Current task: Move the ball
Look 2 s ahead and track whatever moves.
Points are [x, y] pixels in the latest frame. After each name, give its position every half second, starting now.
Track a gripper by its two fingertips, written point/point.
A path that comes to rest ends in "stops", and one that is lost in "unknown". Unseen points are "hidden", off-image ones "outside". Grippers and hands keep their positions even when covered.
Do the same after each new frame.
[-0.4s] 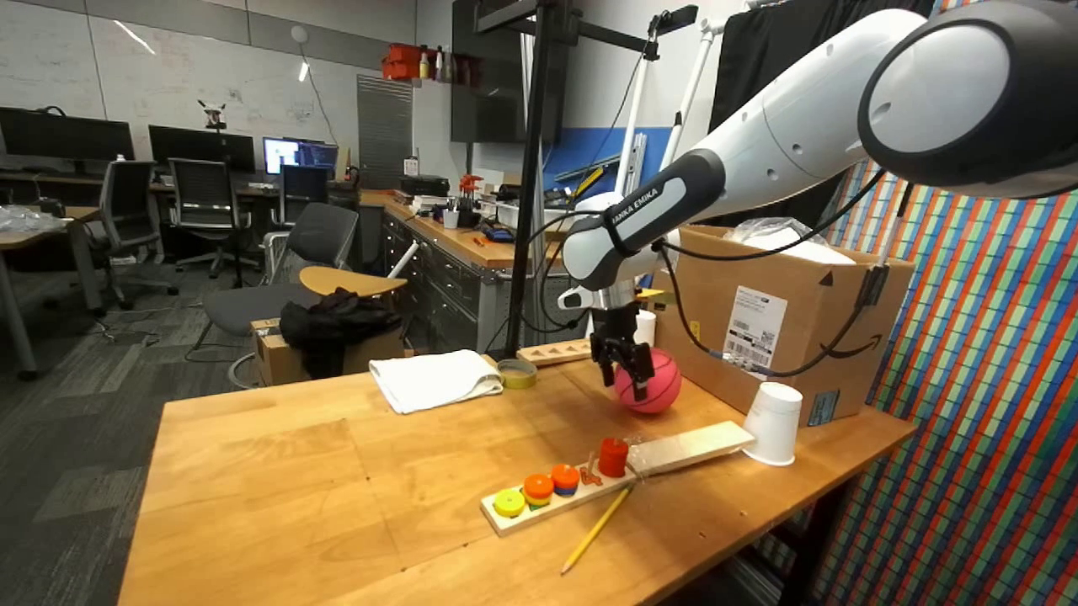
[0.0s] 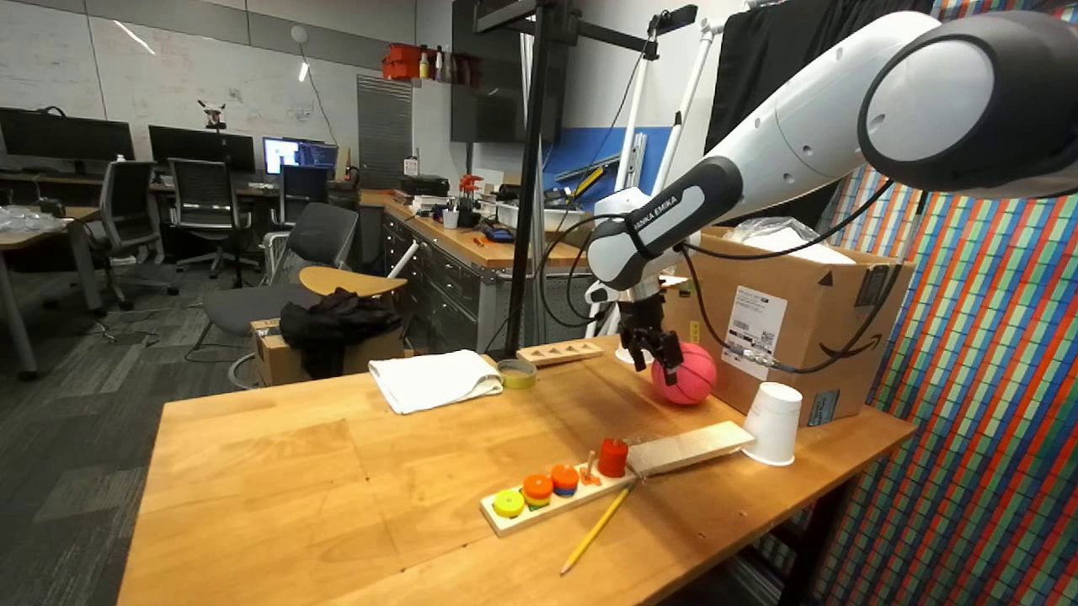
gripper: [641, 370]/[670, 383] [661, 363]/[689, 376] [663, 352]/[691, 366] stops

